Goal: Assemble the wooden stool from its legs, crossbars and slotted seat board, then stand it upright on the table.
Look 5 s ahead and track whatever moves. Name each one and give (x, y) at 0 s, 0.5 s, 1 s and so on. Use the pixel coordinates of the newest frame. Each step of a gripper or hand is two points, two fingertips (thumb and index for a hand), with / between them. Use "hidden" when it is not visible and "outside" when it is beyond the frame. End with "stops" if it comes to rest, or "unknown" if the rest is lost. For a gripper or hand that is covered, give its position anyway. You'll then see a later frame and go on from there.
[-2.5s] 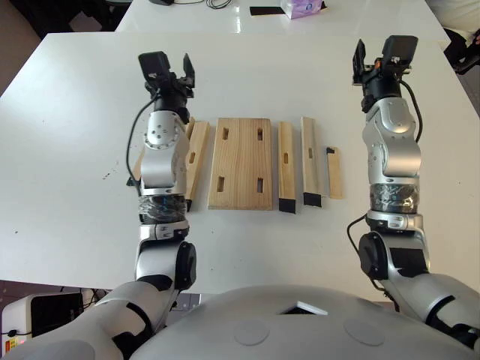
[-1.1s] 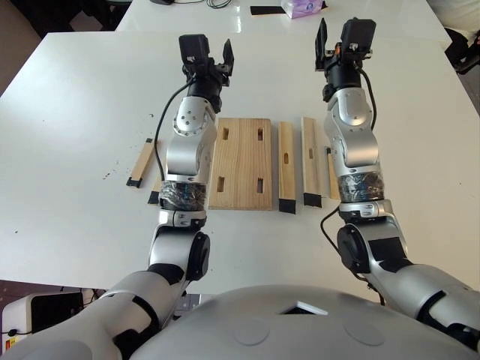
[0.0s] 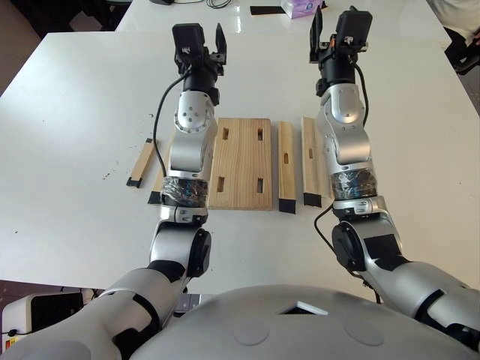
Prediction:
short wooden crossbar with two black ends: (143, 162) (143, 162) (143, 162) (143, 162) (143, 162) (143, 162) (148, 151) (153, 111) hidden (289, 39) (304, 58)
left gripper: (185, 25)/(219, 23) (164, 53)/(195, 56) (143, 81)/(170, 88) (120, 124)/(145, 132) (127, 157)/(149, 165) (135, 164)/(153, 173) (142, 159)/(150, 164) (165, 94)/(176, 96) (233, 21)/(247, 29) (261, 59)/(272, 79) (267, 70)/(277, 90)
right gripper: (319, 5)/(353, 5) (334, 15)/(367, 17) (349, 25)/(381, 28) (349, 46)/(379, 47) (371, 64)/(402, 69) (377, 73)/(407, 79) (378, 79)/(408, 86) (362, 49)/(394, 53) (308, 9)/(332, 0) (301, 24)/(304, 4) (298, 36)/(292, 21)
bystander's hand: outside outside outside (463, 30)/(461, 43) outside outside (445, 27)/(446, 46) (449, 30)/(451, 38) (445, 29)/(448, 35) outside outside

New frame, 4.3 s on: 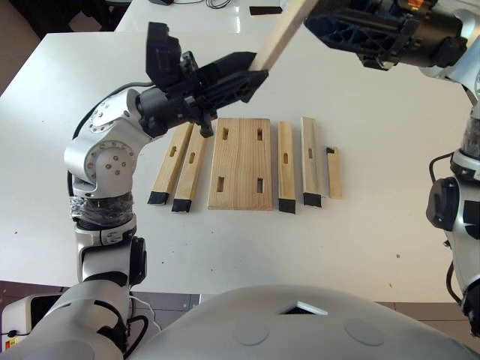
short wooden crossbar with two black ends: (283, 33) (298, 48) (310, 80) (320, 115) (325, 137) (323, 138) (324, 140) (324, 141) (323, 141) (326, 144) (328, 150)
pale wooden stool leg: (311, 162) (311, 162) (311, 162) (311, 162) (311, 162) (311, 162) (313, 164) (314, 166) (312, 165) (313, 168) (313, 173)
left gripper: (257, 53)/(269, 72) (268, 69)/(277, 89) (257, 66)/(270, 80) (241, 58)/(259, 64) (233, 54)/(254, 53) (238, 52)/(260, 49) (246, 49)/(269, 44) (255, 46)/(279, 41) (256, 46)/(279, 42) (244, 48)/(267, 43) (236, 49)/(258, 44)
right gripper: (304, 22)/(311, 0) (298, 26)/(293, 10) (303, 64)/(299, 49) (312, 109)/(311, 95) (316, 137)/(317, 124) (314, 139)/(314, 126) (314, 141)/(315, 128) (314, 142)/(314, 129) (311, 143)/(312, 129) (318, 142)/(322, 125) (320, 124)/(327, 106)

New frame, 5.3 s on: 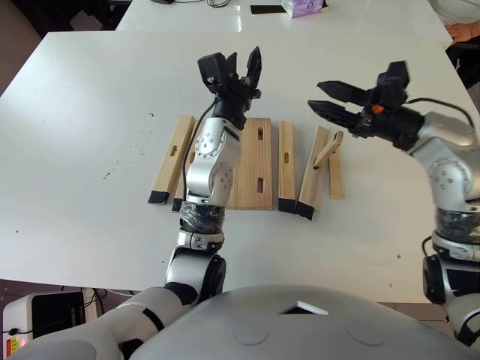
short wooden crossbar with two black ends: (328, 150) (328, 150) (328, 150) (324, 149) (319, 148) (312, 144) (313, 144) (322, 143) (333, 148) (339, 151) hidden
pale wooden stool leg: (313, 173) (313, 173) (313, 173) (311, 172) (311, 170) (308, 166) (309, 166) (309, 166) (312, 162) (317, 136) (324, 76)
left gripper: (235, 52)/(258, 46) (239, 54)/(259, 48) (239, 55)/(260, 48) (219, 41)/(241, 31) (226, 42)/(249, 32) (222, 39)/(245, 30) (222, 39)/(244, 29) (227, 43)/(249, 33) (232, 44)/(253, 34) (231, 37)/(252, 30) (223, 20)/(242, 16)
right gripper: (307, 102)/(317, 84) (307, 76)/(319, 58) (296, 106)/(307, 92) (300, 208)/(303, 187) (296, 212)/(299, 194) (312, 200)/(317, 182) (308, 174)/(325, 162) (303, 182)/(318, 171) (305, 179)/(321, 167) (309, 152)/(326, 141) (315, 90)/(336, 80)

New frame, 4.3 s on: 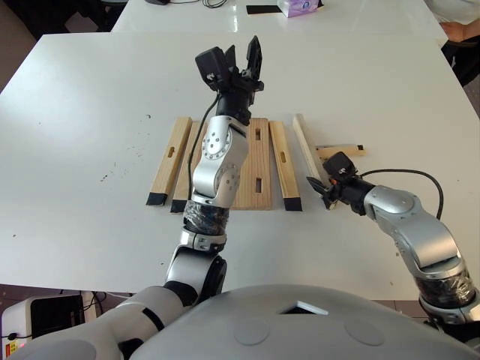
short wooden crossbar with two black ends: (339, 151) hidden hidden hidden hidden (287, 17) (289, 22) (290, 29) (287, 34) (280, 32) (262, 44)
pale wooden stool leg: (313, 160) (321, 100) (329, 40) (322, 10) (294, 26) (266, 42) (255, 55) (256, 67) (255, 73) (249, 72) (226, 72)
left gripper: (234, 44)/(256, 35) (226, 27)/(246, 22) (218, 10)/(237, 8) (219, 3)/(236, 2) (231, 9)/(247, 8) (244, 15)/(259, 13) (247, 23)/(261, 20) (244, 32)/(258, 29) (242, 39)/(255, 36) (236, 38)/(249, 35) (220, 40)/(230, 41)
right gripper: (306, 177)/(323, 165) (312, 115)/(332, 104) (319, 53)/(342, 44) (317, 26)/(341, 17) (302, 52)/(322, 40) (287, 77)/(304, 63) (280, 93)/(295, 78) (279, 101)/(294, 86) (278, 105)/(292, 90) (279, 108)/(293, 91) (304, 100)/(323, 79)

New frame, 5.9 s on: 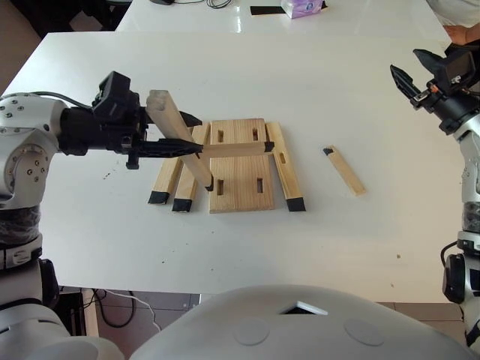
short wooden crossbar with two black ends: (235, 149) (241, 151) (243, 151) (244, 153) (246, 154) (247, 155) (253, 160) (253, 163) (254, 164) (255, 160) (256, 154)
pale wooden stool leg: (182, 142) (191, 146) (191, 146) (192, 147) (193, 148) (197, 149) (205, 157) (205, 160) (205, 161) (207, 157) (209, 153)
slotted wooden seat board: (240, 166) (240, 166) (241, 166) (241, 166) (241, 166) (241, 165) (247, 163) (248, 162) (249, 160) (251, 156) (251, 154)
wooden stool leg: (286, 166) (286, 166) (286, 166) (286, 166) (286, 166) (286, 166) (286, 166) (292, 166) (297, 166) stops
left gripper: (203, 123)/(203, 148) (209, 125)/(211, 150) (210, 127)/(211, 151) (211, 128)/(213, 152) (213, 128)/(215, 153) (215, 130)/(217, 154) (223, 142)/(226, 165) (223, 147)/(225, 171) (224, 149)/(225, 173) (223, 139)/(227, 167) (198, 129)/(208, 159)
right gripper: (391, 65)/(413, 50) (385, 65)/(407, 49) (387, 58)/(409, 43) (386, 62)/(409, 46) (385, 65)/(408, 49) (383, 67)/(404, 52) (369, 76)/(389, 61) (354, 91)/(373, 77) (344, 100)/(362, 88) (344, 100)/(362, 88) (350, 103)/(368, 92)

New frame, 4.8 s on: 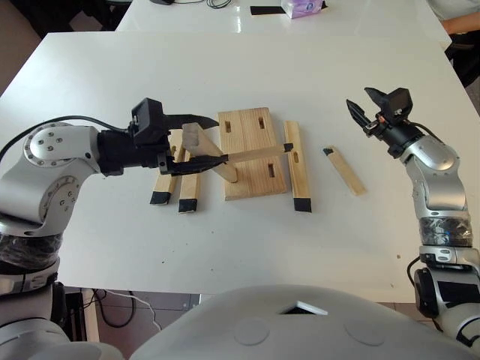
wooden stool leg: (172, 160) (172, 160) (170, 161) (162, 135) (146, 66) (183, 32) (234, 7) (258, 3) (256, 7) (258, 9) (267, 7)
left gripper: (220, 124)/(228, 157) (166, 138)/(179, 161) (157, 154)/(175, 166) (151, 145)/(174, 148) (133, 98)/(159, 95) (172, 53)/(199, 57) (226, 9)/(253, 22) (235, 4)/(262, 41) (220, 13)/(243, 61) (221, 15)/(243, 64) (229, 12)/(251, 62)
right gripper: (347, 99)/(365, 88) (354, 108)/(373, 100) (362, 110)/(382, 102) (371, 105)/(393, 100) (383, 93)/(407, 92) (363, 54)/(384, 54) (336, 9)/(351, 9) (328, 0)/(338, 0) (334, 0)/(344, 0) (325, 0)/(331, 0) (311, 0)/(315, 0)

